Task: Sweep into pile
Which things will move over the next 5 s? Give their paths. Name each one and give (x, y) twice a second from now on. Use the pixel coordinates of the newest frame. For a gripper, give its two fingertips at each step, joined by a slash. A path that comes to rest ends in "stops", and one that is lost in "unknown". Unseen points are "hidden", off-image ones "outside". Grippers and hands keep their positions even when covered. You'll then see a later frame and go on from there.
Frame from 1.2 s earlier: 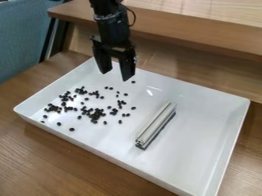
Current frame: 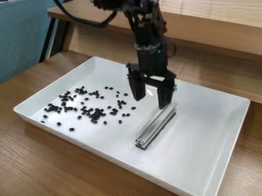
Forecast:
silver aluminum bar: (156, 125) (156, 125) (156, 125) (154, 124) (145, 120) (133, 115) (120, 108) (103, 103) (86, 100) (75, 98) (76, 98)
small black beans: (88, 107) (88, 107) (88, 107) (88, 107) (87, 107) (87, 106) (83, 105) (76, 103) (69, 101) (64, 101) (63, 101)
black robot gripper: (140, 99)/(164, 108) (143, 110)/(165, 120) (146, 120)/(166, 132) (148, 124)/(162, 135) (138, 121)/(150, 130) (126, 115)/(137, 124) (113, 109)/(124, 117) (97, 103)/(108, 111) (80, 100)/(92, 107) (70, 98)/(81, 105) (73, 88)/(89, 95)

